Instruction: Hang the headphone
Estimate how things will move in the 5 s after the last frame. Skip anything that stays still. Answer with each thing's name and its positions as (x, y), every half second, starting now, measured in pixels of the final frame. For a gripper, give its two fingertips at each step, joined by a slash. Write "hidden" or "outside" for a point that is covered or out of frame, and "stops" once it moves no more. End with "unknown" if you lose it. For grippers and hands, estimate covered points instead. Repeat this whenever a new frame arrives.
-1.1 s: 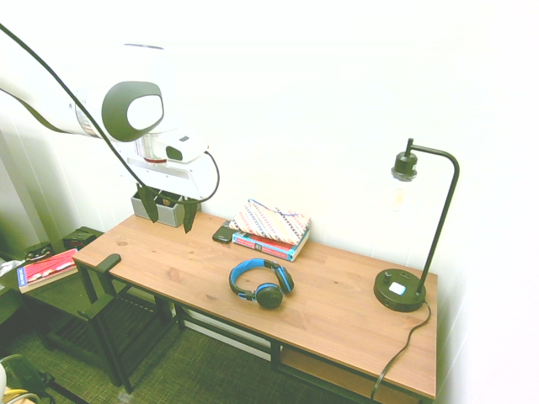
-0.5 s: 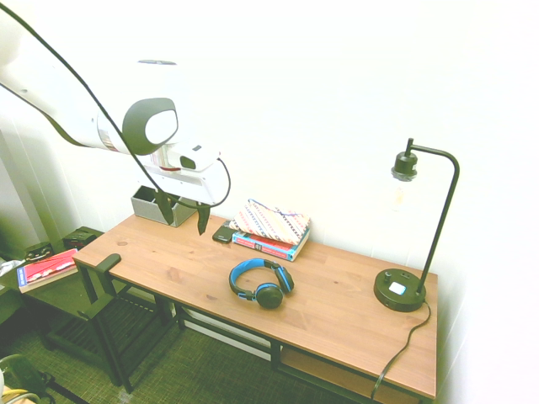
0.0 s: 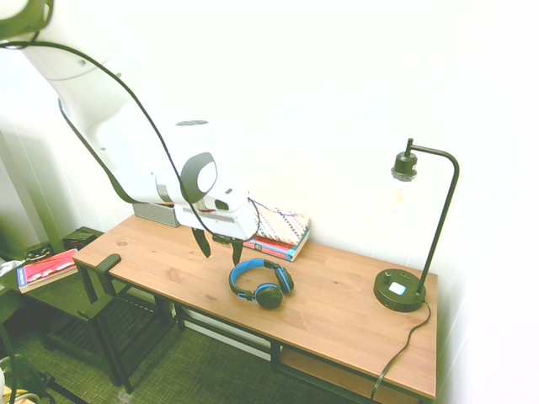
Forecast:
blue and black headphones: (262, 284) (262, 284) (262, 284) (263, 284) (264, 285) (275, 279) (242, 236) (150, 247) (97, 279) (84, 300) (92, 312)
gripper: (239, 263)/(213, 256) (250, 273)/(225, 264) (253, 273)/(229, 264) (252, 272)/(232, 265) (244, 274)/(238, 272) (250, 268)/(249, 268) (209, 220)/(208, 220) (106, 239)/(105, 239) (53, 273)/(52, 273) (53, 294)/(52, 294) (71, 302)/(70, 301)

